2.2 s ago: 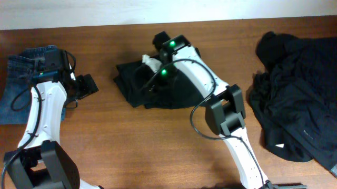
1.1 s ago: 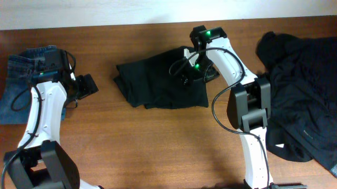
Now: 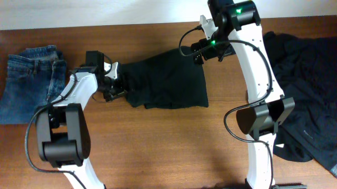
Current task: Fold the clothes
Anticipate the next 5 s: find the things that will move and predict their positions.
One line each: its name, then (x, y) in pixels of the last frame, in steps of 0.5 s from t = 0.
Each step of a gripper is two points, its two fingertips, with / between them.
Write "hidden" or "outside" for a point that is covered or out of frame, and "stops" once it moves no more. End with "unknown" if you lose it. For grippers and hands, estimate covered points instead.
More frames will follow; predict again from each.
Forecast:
folded black garment: (165, 81) (172, 79) (182, 78) (185, 78) (181, 79) (179, 78) (179, 78) (179, 78) (163, 90) (157, 92) (157, 92)
robot's left gripper: (123, 95)/(141, 87) (145, 82)/(146, 82) (159, 75)/(159, 74) (152, 86)/(153, 85) (130, 89)/(152, 87) (132, 65)/(138, 64) (158, 59)/(158, 59) (152, 75)/(152, 75) (139, 100)/(139, 100) (114, 68)/(128, 66) (116, 73)/(135, 76)
robot's right gripper: (195, 62)/(219, 55) (195, 62)/(219, 55) (195, 62)/(219, 55) (195, 63)/(219, 56) (195, 63)/(219, 56) (195, 67)/(218, 61) (202, 66)/(225, 59) (203, 68)/(226, 61) (204, 68)/(226, 61) (207, 67)/(230, 61) (207, 68)/(230, 61)

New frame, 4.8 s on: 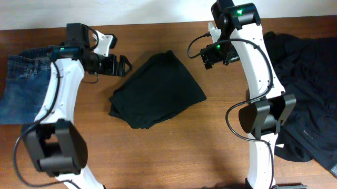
folded black garment: (157, 92) (158, 93) (160, 98) (155, 100) (156, 96) (159, 95) (149, 91) (117, 83) (84, 75) (50, 71) (35, 70)
robot's left gripper: (112, 67)/(133, 68) (127, 80)/(143, 84) (144, 101)/(144, 101) (135, 102)/(136, 101) (136, 99)/(138, 97) (137, 95)/(144, 88) (155, 98)/(155, 98) (144, 98)/(145, 98) (70, 76)/(72, 76) (37, 76)/(38, 76) (19, 75)/(21, 74)

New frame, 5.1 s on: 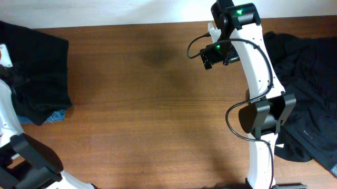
folded black garment: (33, 70) (33, 72) (31, 78) (31, 80) (30, 80) (28, 83) stops
robot's left gripper: (17, 76)/(19, 75) (15, 78)/(17, 77) outside/(4, 87) (33, 70)/(38, 67) (50, 96)/(50, 96) (43, 103)/(51, 92) (61, 75)/(85, 72) (95, 70)/(120, 74) (93, 86)/(118, 89) (77, 96)/(108, 99) (73, 106)/(105, 108)
robot's right gripper: (207, 68)/(230, 62) (207, 69)/(230, 62) (207, 69)/(230, 62) (206, 69)/(229, 63) (206, 69)/(229, 63) (206, 69)/(229, 63) (205, 69)/(230, 63) (240, 58)/(266, 60) (261, 74)/(292, 79) (258, 102)/(289, 103) (249, 112)/(277, 114)

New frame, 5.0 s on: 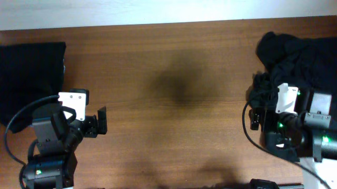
robot's left gripper: (73, 106)/(105, 108) (73, 106)/(105, 108) (73, 106)/(105, 108) (74, 107)/(105, 109) (74, 107)/(105, 109) (74, 107)/(105, 109) (74, 107)/(105, 109) (82, 110)/(112, 114) (89, 110)/(119, 117) (88, 109)/(119, 116) (90, 112)/(121, 118)
robot's right gripper: (250, 112)/(278, 114) (248, 112)/(276, 113) (259, 121)/(294, 118) (247, 111)/(279, 107) (237, 115)/(265, 112) stops

